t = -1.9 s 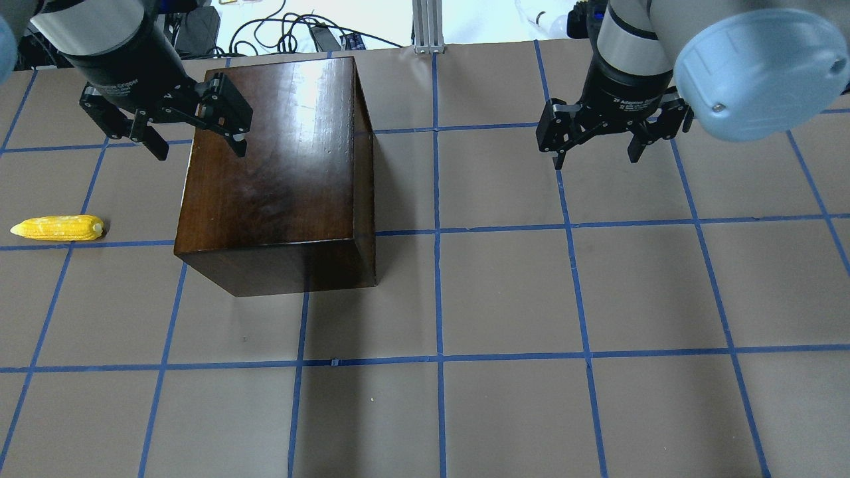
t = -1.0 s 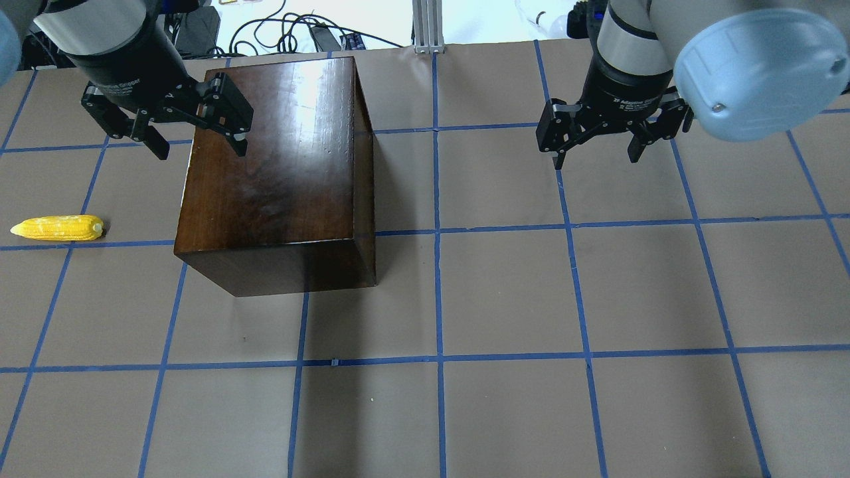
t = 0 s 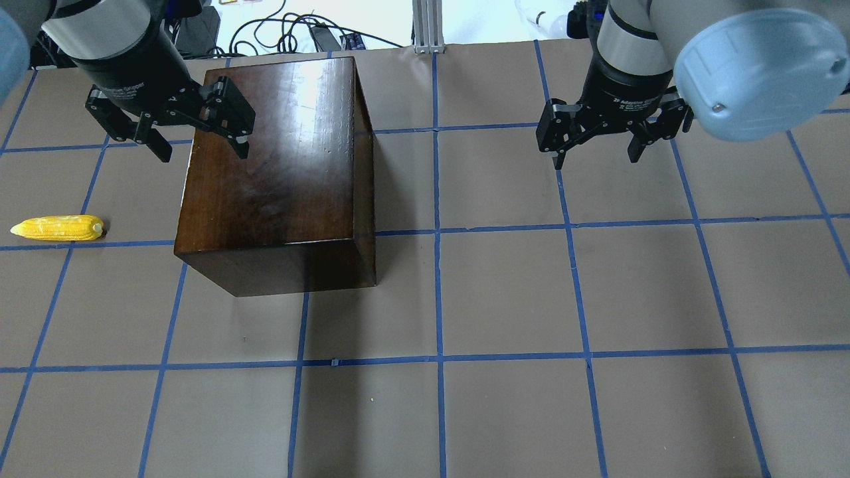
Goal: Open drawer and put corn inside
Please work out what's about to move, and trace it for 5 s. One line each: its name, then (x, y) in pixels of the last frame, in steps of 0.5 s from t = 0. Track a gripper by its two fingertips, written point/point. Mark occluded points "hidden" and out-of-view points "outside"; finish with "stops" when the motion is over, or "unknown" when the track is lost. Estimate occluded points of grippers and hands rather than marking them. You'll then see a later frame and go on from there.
robot's left gripper: (174, 155)/(242, 150) (173, 138)/(240, 133) (151, 132)/(215, 125) (103, 146)/(159, 141) (99, 160)/(148, 157) (122, 163)/(165, 162) (136, 164)/(176, 161) (148, 165)/(186, 160) (156, 171)/(193, 165) (160, 173)/(197, 166) (146, 176)/(182, 167)

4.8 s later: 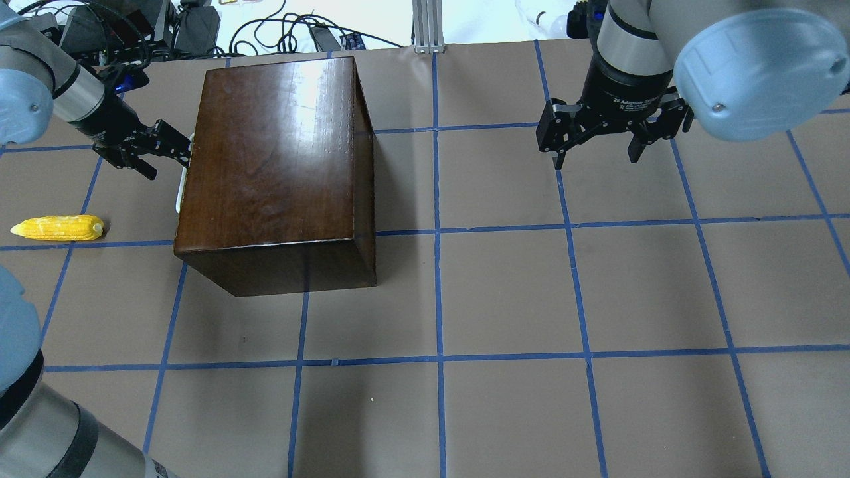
wooden drawer with pale interior: (258, 177) (232, 178) (217, 178) (209, 179) (201, 179) (195, 180) stops
robot's left gripper: (155, 174)/(192, 166) (130, 179)/(167, 169) (111, 183)/(148, 171) (103, 183)/(140, 171) (99, 182)/(136, 171) (88, 183)/(126, 172) (55, 180)/(97, 170) (28, 193)/(70, 184) (16, 214)/(60, 196) (28, 225)/(68, 198) (40, 234)/(77, 206)

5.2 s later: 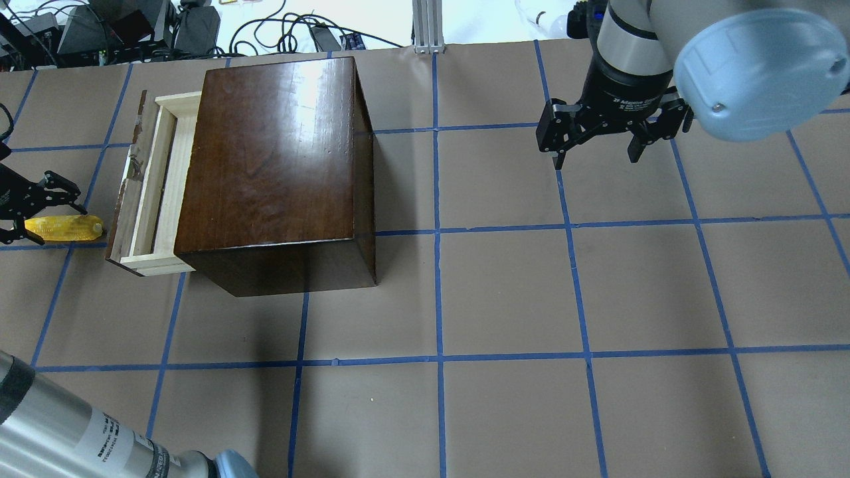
yellow corn cob: (60, 228) (63, 226) (67, 226) (68, 226) (56, 212) (48, 200) (57, 188) (76, 173) (103, 166) (130, 166) (142, 163)
robot's left gripper: (45, 239)/(82, 210) (49, 239)/(84, 213) (62, 232)/(79, 219) (66, 228)/(75, 221) (54, 216)/(64, 209) (45, 197)/(55, 191) (57, 197)/(68, 193) (75, 181)/(88, 180) (97, 182)/(108, 183) (129, 181)/(139, 183) (134, 177)/(149, 180)

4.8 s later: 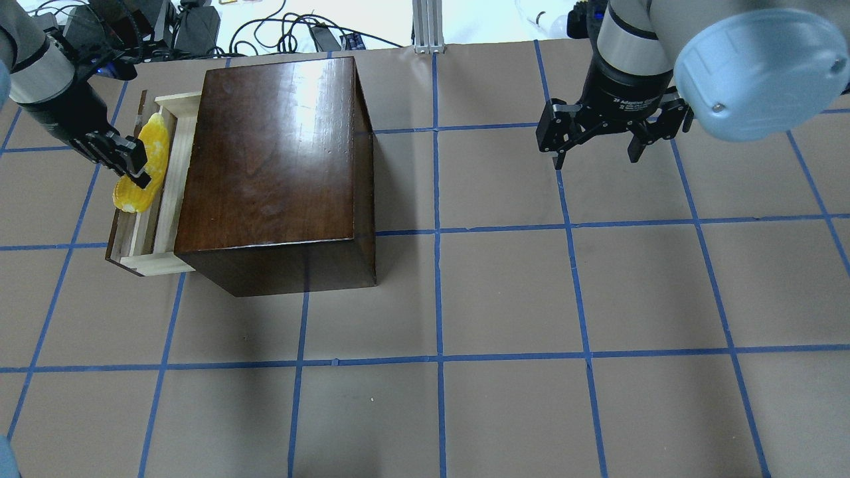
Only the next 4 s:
robot's left gripper: (136, 179)/(146, 181) (124, 170)/(158, 178) (115, 163)/(159, 173) (98, 152)/(149, 156) (124, 130)/(185, 125) (192, 130)/(254, 127) (216, 151)/(279, 151) (210, 138)/(276, 139) (209, 139)/(276, 140)

